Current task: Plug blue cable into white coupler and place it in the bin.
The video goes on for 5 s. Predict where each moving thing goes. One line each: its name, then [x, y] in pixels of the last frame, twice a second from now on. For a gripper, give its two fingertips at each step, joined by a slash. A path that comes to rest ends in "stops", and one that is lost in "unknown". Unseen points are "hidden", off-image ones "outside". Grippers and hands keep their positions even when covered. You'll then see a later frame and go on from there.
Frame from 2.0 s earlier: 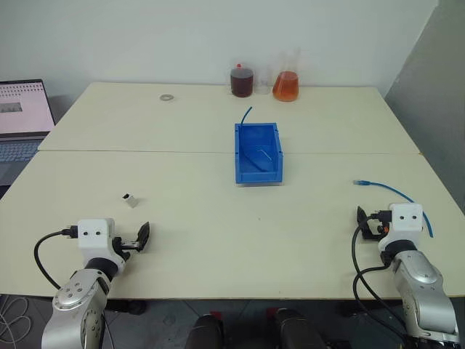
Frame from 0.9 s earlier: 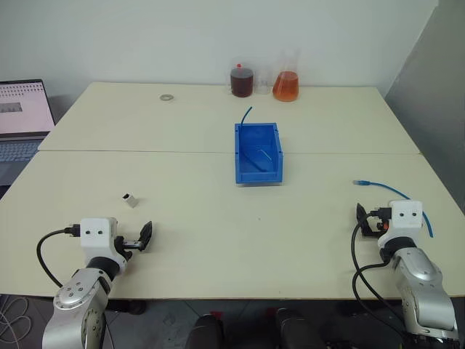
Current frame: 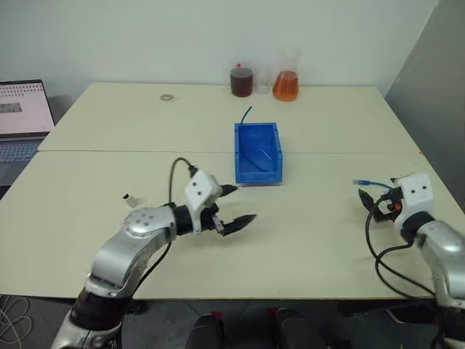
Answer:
blue ethernet cable: [402, 194] [405, 193] [405, 193] [405, 193] [401, 193] [396, 193] [376, 214] [324, 221] [268, 217] [256, 217] [256, 217]
left gripper: [238, 188]/[256, 215] [283, 188]/[296, 219] [288, 187]/[302, 217] [289, 185]/[304, 215] [288, 185]/[303, 215] [287, 185]/[302, 214] [247, 195]/[264, 221] [206, 216]/[228, 236] [178, 243]/[206, 254] [172, 246]/[202, 254] [178, 217]/[200, 237]
right gripper: [358, 189]/[391, 179] [367, 175]/[389, 161] [373, 201]/[392, 185] [388, 197]/[407, 182] [394, 199]/[406, 191] [400, 198]/[403, 196] [376, 215]/[379, 211] [323, 220]/[325, 217] [268, 217]/[270, 213] [254, 225]/[259, 208] [260, 219]/[267, 194]

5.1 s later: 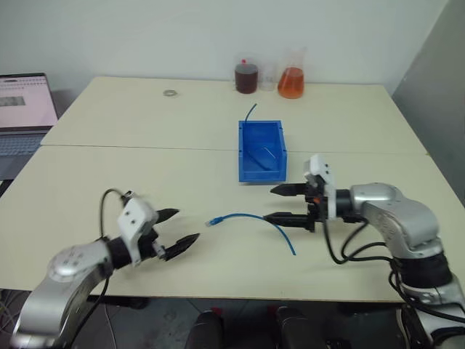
blue ethernet cable: [256, 217] [256, 217] [256, 219] [258, 218] [286, 157] [320, 127] [340, 138] [341, 140] [341, 142] [338, 139] [335, 136]
left gripper: [179, 210]/[200, 233] [202, 215]/[210, 240] [207, 220]/[210, 237] [211, 221]/[213, 228] [236, 177]/[239, 182] [257, 158]/[262, 162] [265, 169]/[270, 173] [267, 171]/[271, 175] [268, 171]/[272, 176] [242, 179]/[255, 191] [184, 192]/[210, 199]
right gripper: [262, 217]/[270, 190] [269, 218]/[276, 191] [273, 215]/[282, 189] [271, 210]/[280, 185] [267, 194]/[275, 173] [263, 175]/[269, 161] [261, 164]/[265, 155] [264, 165]/[266, 160] [266, 165]/[268, 161] [266, 160]/[269, 157] [265, 157]/[267, 154]

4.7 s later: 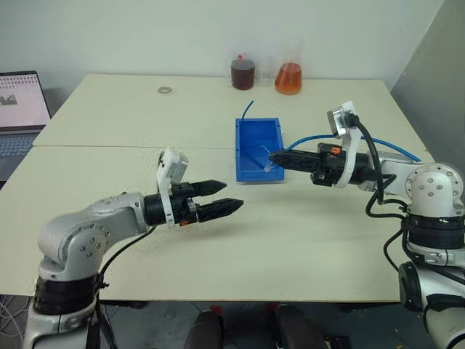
blue ethernet cable: [339, 137] [332, 136] [330, 135] [332, 135] [334, 136] [336, 137] [337, 137] [335, 139] [325, 150] [312, 168] [304, 177]
white coupler: hidden hidden hidden hidden hidden hidden hidden [219, 199] [241, 230] [244, 231] [246, 229]
left gripper: [227, 185]/[244, 201] [156, 198]/[187, 197] [122, 207]/[156, 199] [118, 209]/[149, 197] [121, 206]/[142, 196] [124, 204]/[137, 197] [151, 193]/[164, 190] [215, 199]/[224, 206] [238, 227]/[243, 238] [241, 228]/[245, 239] [243, 225]/[247, 237]
right gripper: [268, 156]/[270, 153] [263, 157]/[266, 154] [262, 158]/[265, 155] [264, 158]/[266, 155] [266, 159]/[268, 156] [268, 159]/[270, 155] [269, 159]/[271, 155] [267, 164]/[269, 160] [259, 183]/[260, 179] [250, 205]/[251, 199] [247, 213]/[247, 207]

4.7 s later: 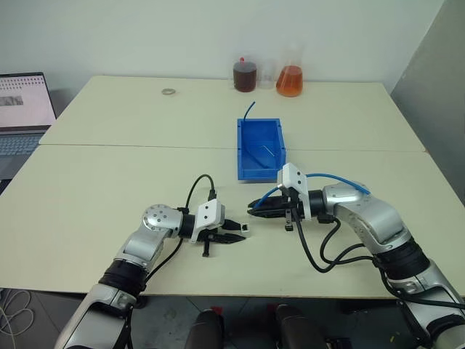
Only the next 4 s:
blue ethernet cable: [306, 176] [303, 178] [300, 180] [297, 181] [297, 179] [293, 180] [289, 183] [294, 175] [302, 120]
white coupler: [245, 230] [246, 228] [247, 227] [248, 226] [250, 226] [249, 226] [247, 226] [247, 219] [254, 159]
left gripper: [242, 226]/[246, 238] [243, 225]/[247, 236] [245, 223]/[248, 235] [246, 222]/[249, 233] [247, 222]/[250, 233] [246, 222]/[249, 233] [244, 222]/[247, 233] [234, 208]/[239, 232] [213, 159]/[236, 179]
right gripper: [247, 212]/[248, 206] [246, 215]/[246, 209] [245, 218]/[245, 211] [245, 220]/[244, 214] [246, 222]/[246, 215] [244, 222]/[243, 215] [242, 223]/[241, 216] [244, 210]/[245, 204] [253, 149]/[254, 144]

